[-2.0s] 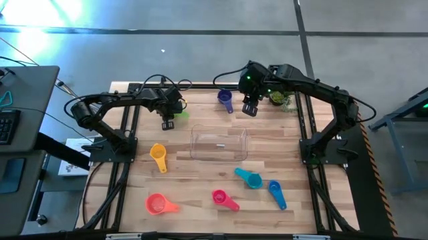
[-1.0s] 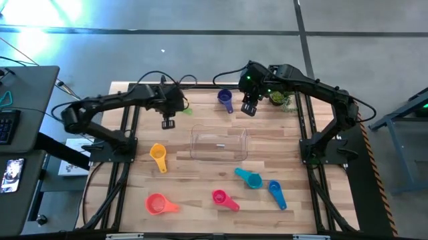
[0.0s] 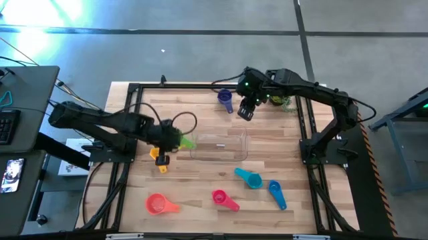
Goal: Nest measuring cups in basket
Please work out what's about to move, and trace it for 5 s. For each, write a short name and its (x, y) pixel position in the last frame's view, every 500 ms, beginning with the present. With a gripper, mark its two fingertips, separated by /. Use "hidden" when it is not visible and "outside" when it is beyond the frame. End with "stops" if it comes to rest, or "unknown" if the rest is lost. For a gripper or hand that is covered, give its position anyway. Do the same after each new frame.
green measuring cup: (177, 140) (175, 158) (166, 173) (161, 188) (156, 203) stops
robot's left gripper: (177, 148)/(177, 148) (175, 164)/(175, 164) (167, 179)/(167, 179) (159, 195)/(159, 195) (155, 210)/(155, 210) stops
robot's right gripper: (240, 107)/(243, 102) (237, 122)/(239, 116) (236, 128)/(239, 122) (236, 128)/(239, 122) (235, 126)/(238, 121) (235, 126)/(237, 120) (235, 126)/(237, 120) (235, 126)/(237, 121) (235, 127)/(237, 121) stops

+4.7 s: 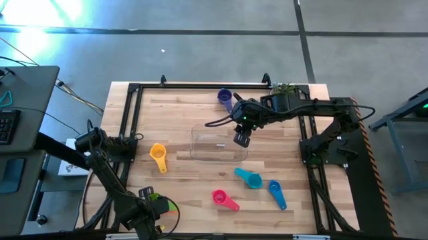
robot's left gripper: (158, 211)/(158, 211) (158, 209)/(159, 213) (160, 210)/(161, 215) (161, 181)/(162, 186) (159, 140)/(161, 145) (154, 119)/(157, 124) (151, 108)/(154, 113) (155, 99)/(158, 103) (154, 94)/(157, 98) stops
robot's right gripper: (235, 130)/(237, 124) (235, 130)/(237, 124) (234, 129)/(237, 123) (235, 119)/(237, 113) (239, 93)/(243, 89) (246, 76)/(252, 72) (241, 70)/(247, 69) (237, 77)/(243, 76) (234, 84)/(239, 83) (230, 91)/(236, 90) (230, 92)/(236, 90)

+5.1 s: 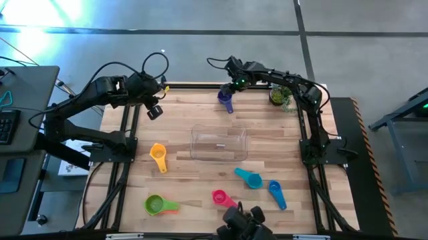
purple measuring cup: (225, 99) (225, 99) (226, 99) (227, 100) (228, 100) (227, 97) (219, 95) (215, 107) (209, 124) (203, 146) (200, 162)
robot's left gripper: (156, 93)/(159, 97) (156, 93)/(159, 97) (156, 93)/(159, 97) (156, 93)/(159, 97) (156, 93)/(158, 97) (156, 93)/(158, 98) (160, 100)/(162, 105) (160, 103)/(162, 107) (155, 112)/(157, 117) (151, 121)/(152, 126) (153, 133)/(154, 137)
robot's right gripper: (230, 92)/(236, 90) (229, 97)/(235, 94) (230, 96)/(233, 95) (231, 96)/(232, 96) (231, 96)/(232, 95) (228, 92)/(229, 92) (221, 90)/(221, 90) (214, 96)/(214, 96) (209, 117)/(209, 117) (202, 137)/(202, 137) (199, 158)/(199, 158)

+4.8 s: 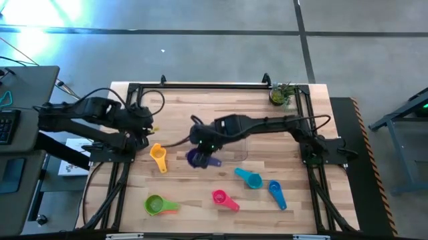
purple measuring cup: (201, 159) (200, 166) (198, 173) (197, 180) (196, 179) (195, 178) (194, 177) stops
robot's left gripper: (153, 128)/(154, 132) (152, 139)/(153, 143) (153, 147)/(153, 152) (154, 155)/(154, 160) (155, 154)/(155, 160) (157, 154)/(157, 163) (163, 171)/(161, 182) (171, 181)/(167, 192) (181, 180)/(177, 190) (187, 174)/(183, 185) (189, 172)/(185, 182)
robot's right gripper: (200, 150)/(200, 150) (198, 167)/(198, 167) (195, 171)/(195, 171) (196, 172)/(196, 172) (195, 170)/(195, 170) (195, 169)/(195, 169) (195, 171)/(195, 171) (192, 166)/(192, 166) stops

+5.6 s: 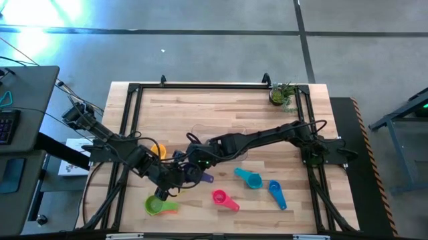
purple measuring cup: (195, 173) (195, 173) (190, 173) (180, 183) (168, 194) (158, 203) stops
robot's left gripper: (186, 178)/(185, 181) (186, 180)/(186, 180) (182, 181)/(182, 181) (173, 190)/(173, 190) (157, 205)/(156, 205) (149, 212)/(149, 213) (151, 212)/(150, 213) (151, 212)/(150, 213) (152, 210)/(151, 213) (152, 210)/(150, 215) (156, 203)/(154, 208)
robot's right gripper: (193, 166)/(193, 166) (192, 165)/(192, 165) (190, 167)/(193, 162) (185, 169)/(188, 163) (182, 166)/(185, 161) (181, 164)/(185, 159) (183, 173)/(186, 167) (183, 174)/(186, 168) (183, 174)/(186, 168) (183, 175)/(186, 169) (194, 184)/(196, 177)

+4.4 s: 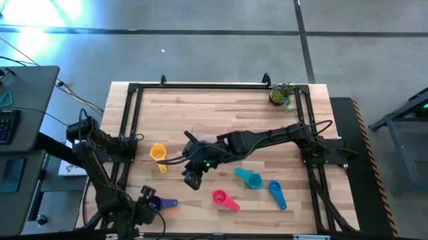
robot's left gripper: (152, 210)/(150, 215) (154, 206)/(152, 211) (158, 192)/(157, 198) (161, 183)/(159, 189) (167, 160)/(168, 164) (148, 139)/(151, 142) (141, 139)/(145, 141) (137, 142)/(141, 143) (138, 143)/(142, 144) (143, 144)/(147, 145) (150, 144)/(153, 145)
robot's right gripper: (183, 174)/(186, 169) (189, 183)/(191, 177) (218, 176)/(220, 169) (232, 177)/(233, 169) (241, 167)/(243, 160) (251, 151)/(254, 145) stops

